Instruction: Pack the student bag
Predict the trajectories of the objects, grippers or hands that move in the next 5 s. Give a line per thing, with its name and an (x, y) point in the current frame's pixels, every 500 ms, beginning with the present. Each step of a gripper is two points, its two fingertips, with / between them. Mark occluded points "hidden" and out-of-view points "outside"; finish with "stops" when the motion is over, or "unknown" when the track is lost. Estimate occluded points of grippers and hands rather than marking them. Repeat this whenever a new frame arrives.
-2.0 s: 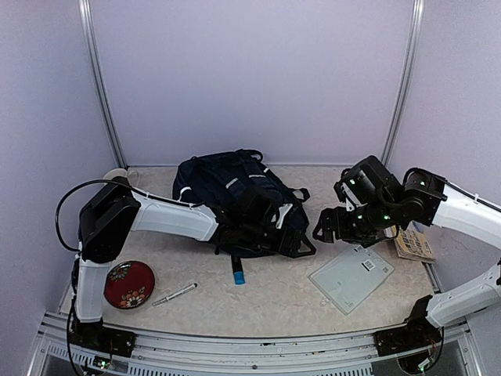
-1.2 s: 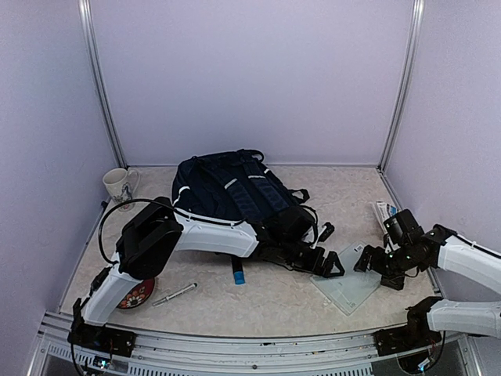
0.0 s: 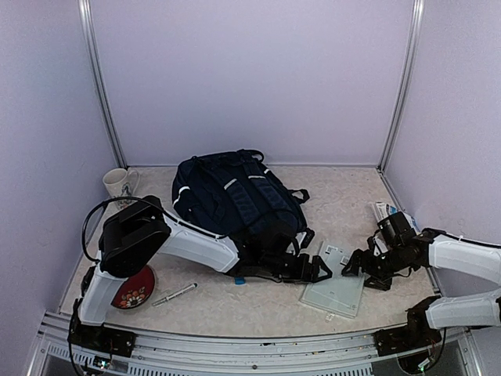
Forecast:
pale green book: (335, 280) (329, 271) (334, 253) (352, 239) (359, 235) (352, 236) (352, 236) (351, 238) (348, 246) stops
robot's left gripper: (310, 277)/(330, 276) (306, 270)/(324, 266) (314, 256)/(330, 251) (334, 244)/(348, 238) (349, 261)/(362, 255) (356, 279)/(368, 275) (353, 277)/(367, 273) (353, 277)/(367, 274) (352, 274)/(367, 271) (351, 273)/(366, 270) (339, 266)/(357, 264)
robot's right gripper: (343, 272)/(365, 284) (340, 265)/(355, 271) (342, 244)/(359, 249) (357, 227)/(375, 231) (356, 207)/(374, 211) (348, 214)/(364, 217) (351, 216)/(368, 221) (356, 219)/(372, 225) (361, 241)/(379, 247) (372, 248)/(391, 260) (370, 229)/(389, 237)

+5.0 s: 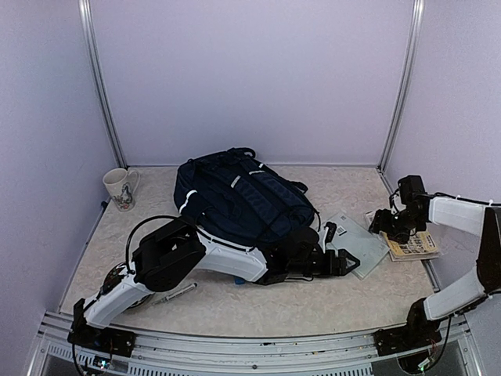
navy blue backpack: (242, 199) (242, 199) (242, 199) (242, 199) (241, 198) (240, 197) (239, 197) (234, 194) (229, 193) stops
pale green book: (350, 245) (346, 248) (344, 249) (336, 247) (313, 250) (304, 244) (295, 235) (289, 231) (284, 227) (287, 225) (294, 225)
robot's left gripper: (339, 266)/(357, 264) (329, 261)/(351, 259) (319, 260)/(343, 256) (314, 256)/(336, 251) (292, 252)/(313, 246) (289, 250)/(308, 241) (289, 245)/(306, 234) (282, 243)/(300, 233) (275, 239)/(294, 231) (277, 238)/(298, 236) (283, 234)/(298, 232)
robot's right gripper: (370, 229)/(389, 237) (357, 240)/(374, 245) (348, 252)/(369, 256) (342, 251)/(359, 254) (319, 258)/(336, 262) (304, 232)/(323, 236) (297, 229)/(315, 231) (290, 221)/(309, 223) (278, 204)/(296, 206) (276, 198)/(293, 201) (276, 197)/(292, 200)

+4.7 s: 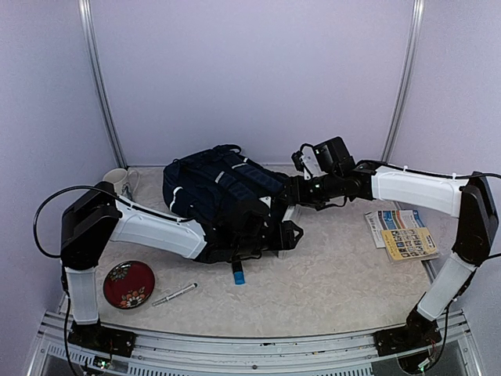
pale green book: (288, 224) (297, 225) (298, 227) (304, 220) (306, 217) (304, 236) (301, 241) (299, 245) (299, 242) (300, 237) (318, 224)
robot's left gripper: (281, 235)/(302, 233) (287, 237)/(292, 237) (281, 242)/(285, 241) (280, 220)/(283, 219) (274, 217)/(277, 216) (272, 223)/(275, 221) (270, 227)/(273, 226) (269, 228)/(272, 226) (268, 225)/(270, 224) (263, 212)/(264, 210) (265, 202)/(282, 201)
robot's right gripper: (276, 197)/(293, 200) (277, 205)/(294, 207) (296, 200)/(312, 203) (319, 220)/(333, 228) (327, 227)/(338, 237) (332, 224)/(345, 238) (331, 231)/(343, 239) (324, 235)/(333, 241) (319, 236)/(322, 241) (321, 231)/(320, 231) (339, 205)/(340, 206)

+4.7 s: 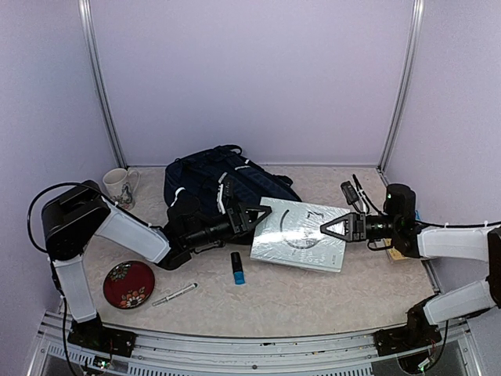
navy blue backpack: (231, 194) (231, 194) (231, 194) (232, 194) (238, 196) (249, 201) (254, 203) (258, 205) (260, 205) stops
pale green book: (301, 234) (332, 214) (346, 209) (345, 210) (331, 226) (298, 220) (282, 216) (298, 216) (302, 216) (310, 208) (304, 211)
black highlighter with blue cap: (237, 268) (237, 268) (237, 268) (237, 268) (237, 268) (237, 276) (235, 283) stops
robot's left gripper: (263, 215)/(270, 210) (268, 183)/(295, 194) (248, 221)/(266, 247) (251, 220)/(251, 221) (247, 193)/(248, 194) (258, 183)/(259, 184) (263, 179)/(264, 179) (266, 174)/(267, 175) (270, 175)/(271, 175) (273, 173)/(275, 174) (277, 176)/(278, 177)
robot's right gripper: (322, 228)/(321, 228) (359, 192)/(361, 194) (361, 203)/(364, 205) (361, 203)/(363, 205) (352, 218)/(354, 220) (314, 218)/(316, 221) (298, 208)/(299, 212) (323, 214)/(324, 218) (325, 212)/(326, 217) (333, 203)/(333, 208) (324, 210)/(325, 215)

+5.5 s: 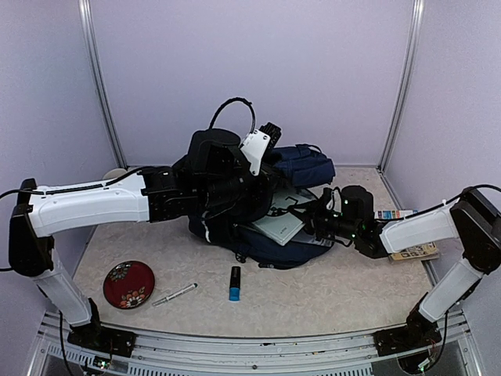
pale green book: (277, 213) (266, 212) (261, 214) (263, 215) (254, 210) (246, 206) stops
yellow picture book: (410, 244) (410, 244) (410, 244) (410, 244) (410, 244) (410, 244) (410, 244) (410, 244) (406, 239) (395, 232) (378, 232)
robot's left gripper: (280, 173)/(281, 174) (279, 173)/(280, 174) (275, 171)/(276, 171) (268, 167)/(270, 167) (270, 168)/(271, 169) (266, 167)/(267, 167) (255, 166)/(256, 166) (253, 170)/(254, 171) stops
robot's right gripper: (290, 209)/(291, 213) (277, 209)/(278, 213) (266, 210)/(273, 226) (277, 219)/(290, 233) (273, 223)/(278, 227) (261, 211)/(270, 219) (337, 212)/(354, 226) (408, 240)/(421, 263) (405, 242)/(414, 255) (405, 242)/(405, 242) (366, 248)/(366, 248)

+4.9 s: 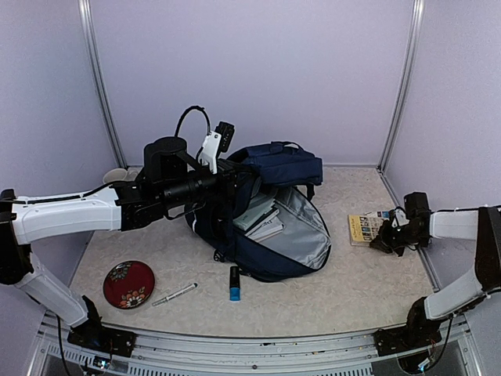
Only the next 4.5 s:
navy blue backpack: (256, 211) (255, 209) (256, 210) (258, 214) (255, 215) (253, 224) (250, 226) (248, 225) (235, 218) (223, 214)
yellow picture book: (378, 232) (378, 232) (378, 232) (351, 236) (336, 239) (333, 240) (333, 240) (333, 242) (332, 243) (320, 263)
robot's left gripper: (252, 169)/(253, 170) (250, 167)/(251, 167) (251, 168)/(252, 168) (265, 176)/(266, 176) (267, 189)/(268, 190) (244, 174)/(273, 192) (334, 242)/(347, 264) (312, 254)/(325, 270) (246, 223)/(264, 235) (231, 207)/(249, 224)
robot's right gripper: (372, 244)/(372, 244) (362, 238)/(372, 244) (387, 225)/(411, 234) (356, 224)/(375, 230) (343, 227)/(359, 236) (347, 234)/(365, 239) (342, 238)/(360, 238) (342, 241)/(361, 241) (330, 229)/(352, 227) (297, 247)/(314, 238)

